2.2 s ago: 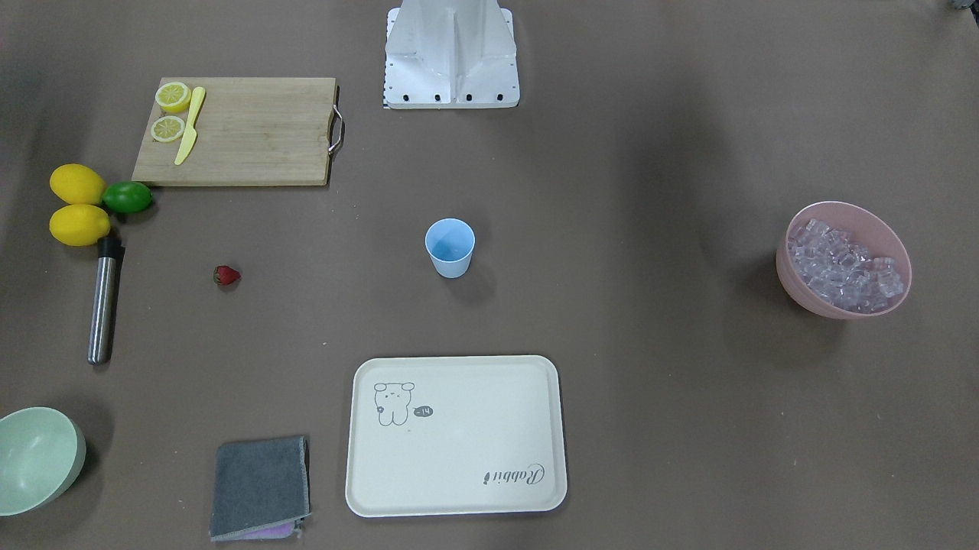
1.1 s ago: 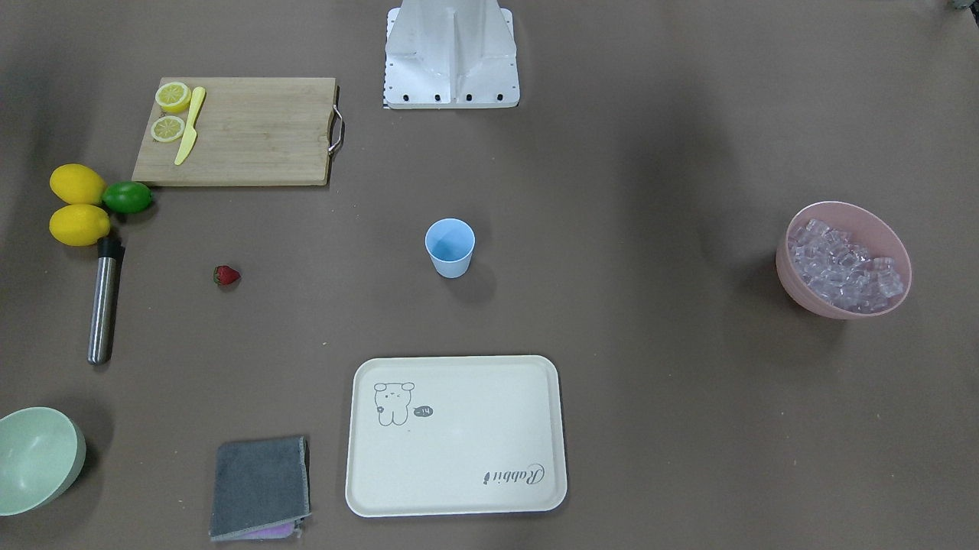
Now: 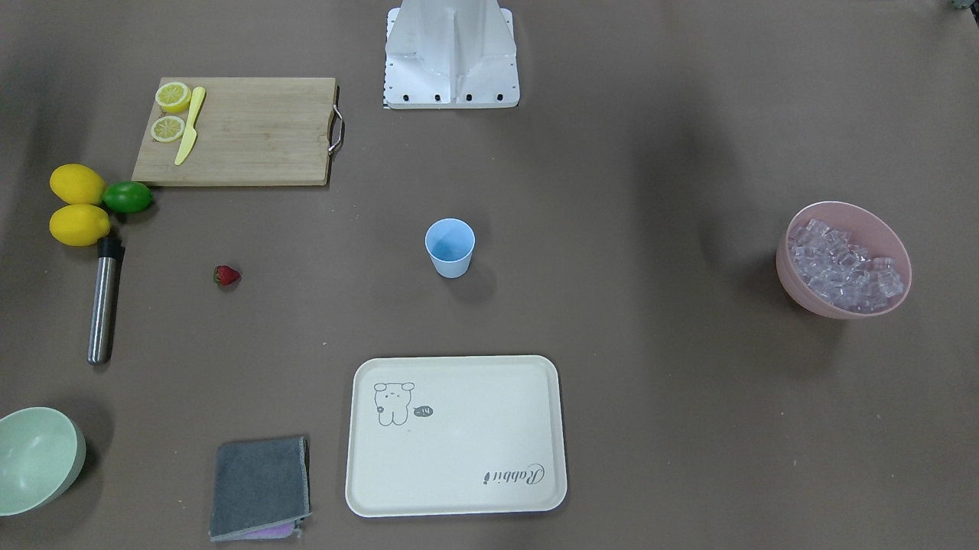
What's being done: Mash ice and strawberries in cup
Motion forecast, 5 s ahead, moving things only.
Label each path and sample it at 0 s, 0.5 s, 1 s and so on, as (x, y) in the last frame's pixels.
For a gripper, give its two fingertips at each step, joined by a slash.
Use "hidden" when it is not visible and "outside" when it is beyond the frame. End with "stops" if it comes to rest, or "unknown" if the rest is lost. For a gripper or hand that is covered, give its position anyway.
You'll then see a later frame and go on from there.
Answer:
robot's left gripper: outside outside outside outside/(970, 200) (963, 227)/(915, 228) (910, 224)/(862, 215) (861, 223)/(814, 213) (856, 225)/(812, 216) (845, 232)/(809, 224) (843, 237)/(809, 231) (838, 238)/(810, 232)

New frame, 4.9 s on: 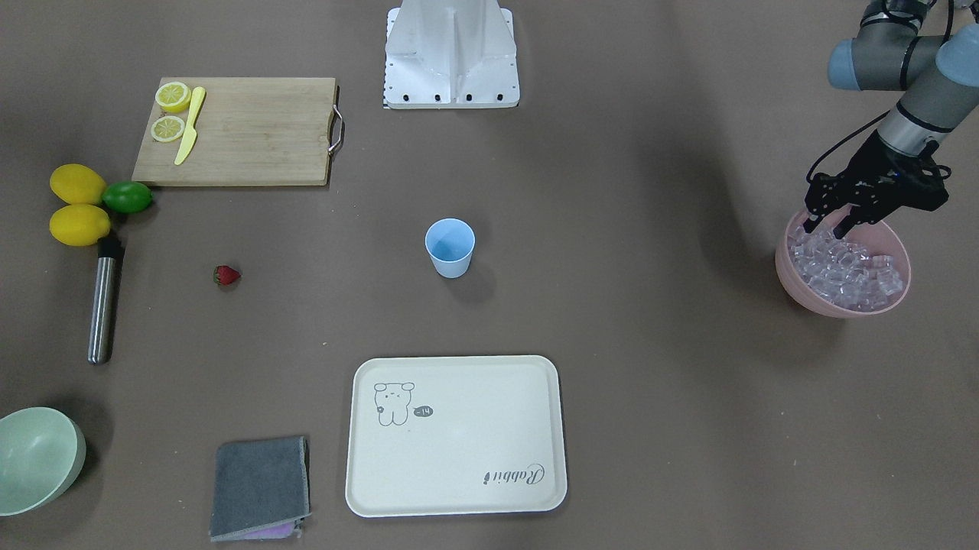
clear ice cube: (821, 237) (825, 239) (822, 243) (739, 265) (648, 281) (530, 270) (502, 260) (474, 249) (455, 244) (451, 247) (447, 250)
robot's left gripper: (839, 238)/(810, 232) (827, 236)/(813, 233) (840, 248)/(826, 244) (809, 281)/(796, 278) (658, 289)/(645, 287) (519, 270)/(506, 268) (456, 239)/(443, 237) (456, 240)/(442, 238) (464, 247)/(450, 246) (464, 246)/(449, 244) (501, 229)/(449, 220)

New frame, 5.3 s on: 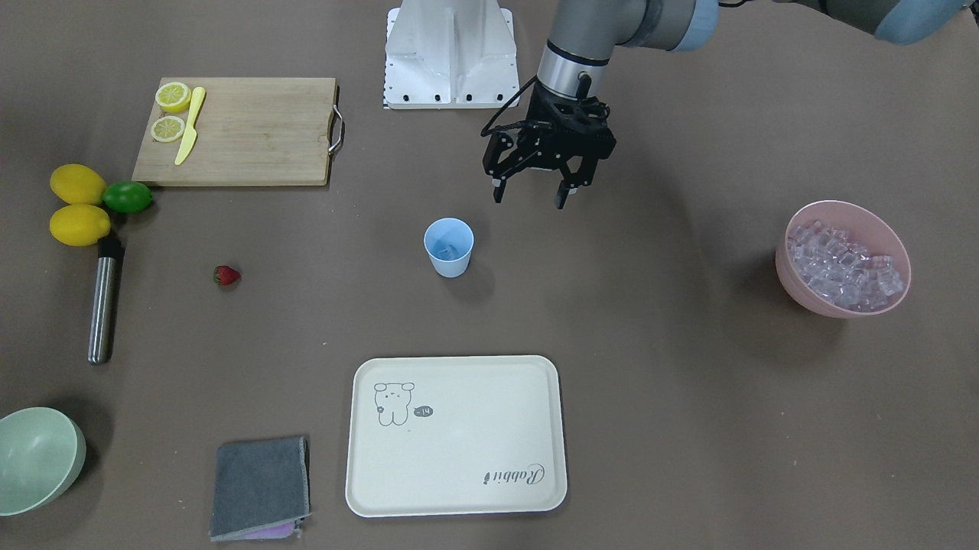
robot's left gripper: (550, 210)/(494, 204) (668, 220)/(607, 214) (805, 224)/(739, 214) (901, 229)/(837, 218) (899, 232)/(841, 223) (874, 236)/(820, 226) (865, 237)/(813, 226) (856, 237)/(805, 226) (846, 243)/(803, 234) (831, 251)/(805, 245) (828, 250)/(803, 244)
robot's right gripper: outside outside (9, 225)/outside (32, 229)/outside stops

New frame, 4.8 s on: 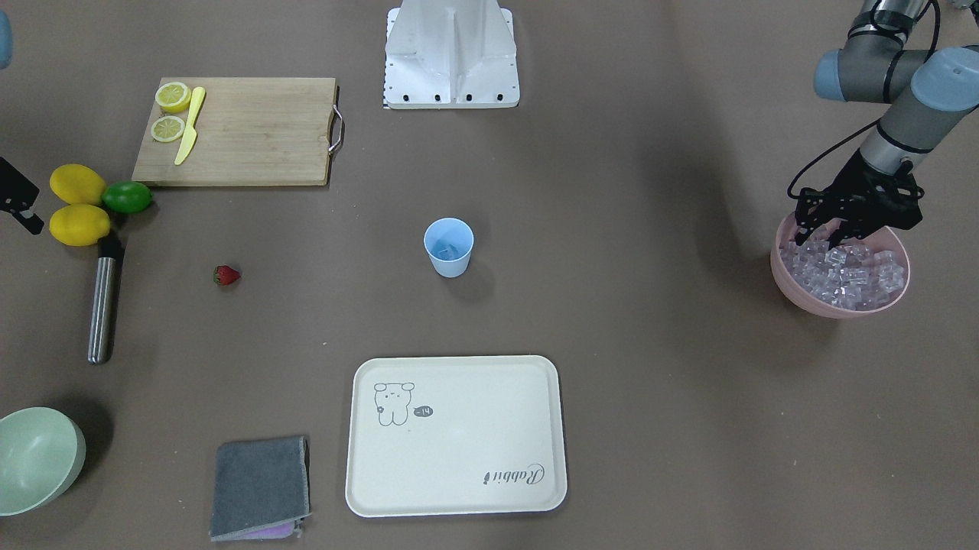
clear ice cube: (814, 247) (812, 244) (811, 241) (752, 252) (681, 268) (609, 283) (545, 266) (482, 243) (457, 239) (455, 248) (454, 251)
robot's left gripper: (829, 251)/(803, 245) (826, 248)/(800, 242) (824, 244)/(799, 236) (840, 259)/(814, 251) (813, 276)/(787, 269) (654, 291)/(630, 286) (524, 271)/(501, 268) (476, 245)/(452, 241) (462, 233)/(439, 229) (470, 230)/(436, 224) (482, 220)/(436, 210)

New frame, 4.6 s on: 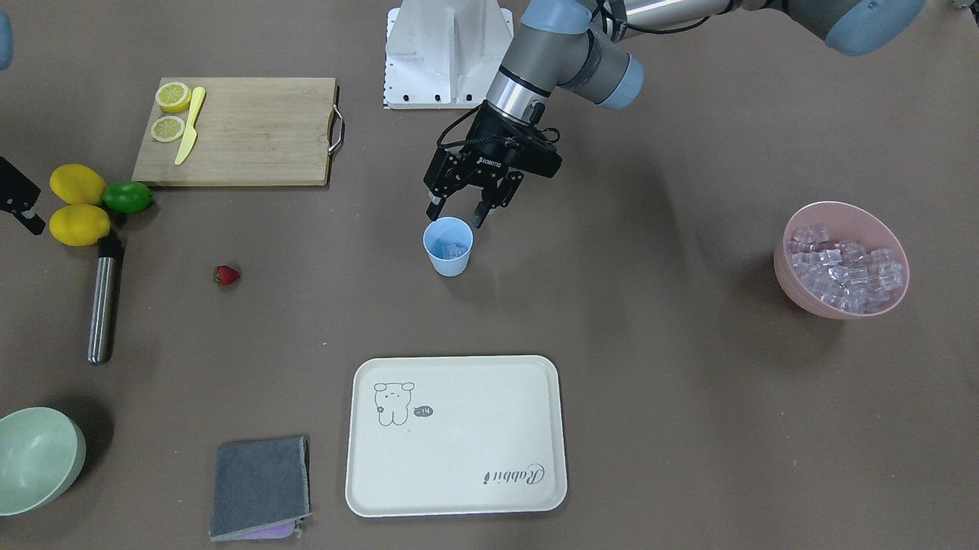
red strawberry: (226, 275) (226, 275) (226, 275) (226, 275) (226, 275) (226, 275) (226, 275) (226, 275) (226, 275) (231, 274) (268, 265)
robot's left gripper: (476, 228)/(432, 219) (500, 214)/(451, 204) (626, 197)/(567, 194) (836, 190)/(768, 184) outside/(977, 165) outside stops
robot's right gripper: (38, 231)/outside (41, 233)/outside (110, 251)/(45, 262) (240, 260)/(180, 264) (298, 252)/(240, 253) (298, 264)/(242, 265) (268, 272)/(211, 276) (251, 273)/(194, 276) (251, 275)/(197, 277) (243, 276)/(218, 277) (266, 271)/(243, 274)

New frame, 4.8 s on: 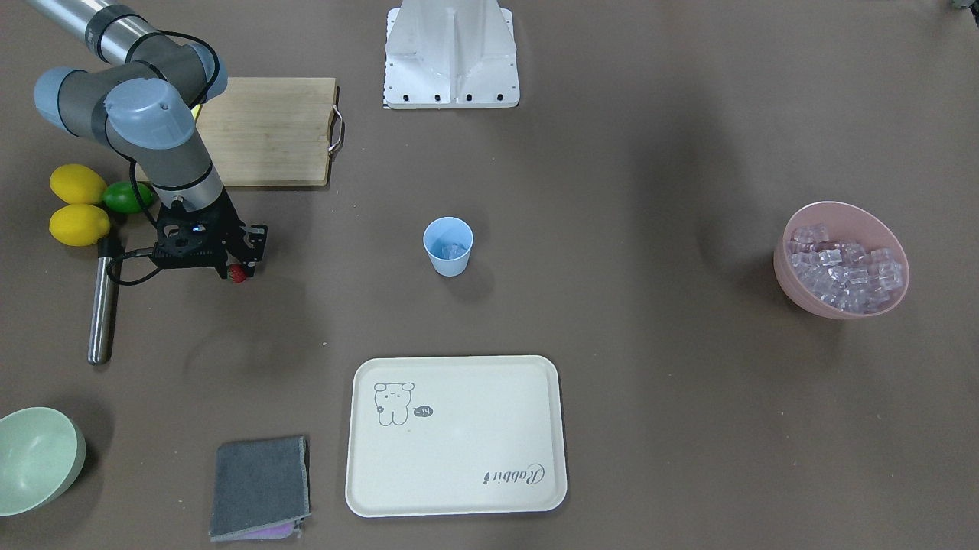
red strawberry: (236, 272) (309, 257) (383, 243) (416, 238) (439, 236) (447, 238) (445, 243) stops
robot's right gripper: (249, 274)/(227, 276) (306, 268)/(283, 272) (408, 240)/(385, 247) (467, 232)/(444, 238) (462, 237)/(439, 242) (460, 231)/(430, 236) (445, 220)/(388, 226) (361, 244)/(297, 253) (233, 266)/(162, 279) (131, 297)/(56, 307) (99, 324)/(31, 334)

